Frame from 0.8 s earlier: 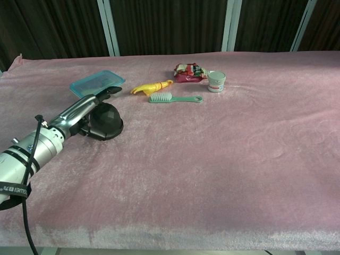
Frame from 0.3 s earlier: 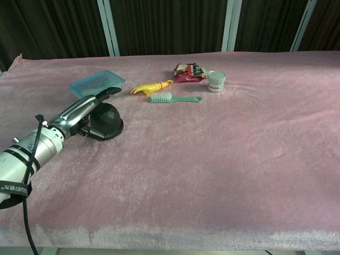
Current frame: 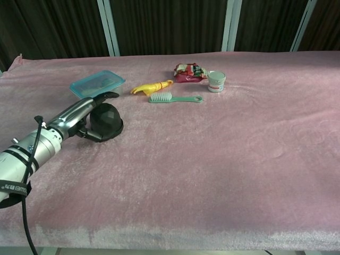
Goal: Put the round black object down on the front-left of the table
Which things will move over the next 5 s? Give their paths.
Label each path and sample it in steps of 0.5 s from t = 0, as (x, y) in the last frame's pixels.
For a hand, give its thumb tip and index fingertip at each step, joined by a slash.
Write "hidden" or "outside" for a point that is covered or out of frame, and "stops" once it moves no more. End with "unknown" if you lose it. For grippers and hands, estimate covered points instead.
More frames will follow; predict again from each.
black faceted dice cup: (106, 121) (106, 123) (103, 125) (85, 118) (74, 113) (71, 107) (73, 105) (74, 105) (78, 117) (82, 131) (80, 132)
round black dice tray: (107, 128) (108, 130) (104, 133) (86, 126) (76, 120) (73, 114) (75, 113) (77, 115) (80, 127) (83, 141) (82, 141)
three small white dice: hidden hidden hidden hidden hidden hidden hidden (87, 121) (90, 133) (93, 146) hidden
five-fingered robot hand: (101, 138)/(119, 96) (104, 140)/(121, 102) (101, 141)/(118, 110) (82, 135)/(103, 106) (70, 130)/(96, 100) (66, 126)/(94, 96) (70, 124)/(94, 93) (76, 123)/(95, 93) (81, 134)/(98, 105) (85, 147)/(101, 118) (77, 149)/(103, 104)

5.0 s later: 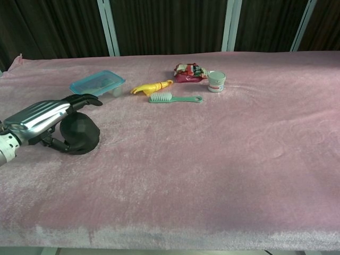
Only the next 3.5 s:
black faceted dice cup: (80, 132) (80, 132) (77, 133) (73, 129) (46, 128) (22, 134) (26, 141) (26, 141)
five-fingered robot hand: (77, 149)/(103, 104) (79, 145)/(103, 99) (76, 145)/(105, 110) (71, 142)/(104, 106) (44, 143)/(80, 106) (20, 150)/(58, 111) (21, 156)/(55, 114) (15, 139)/(37, 95)

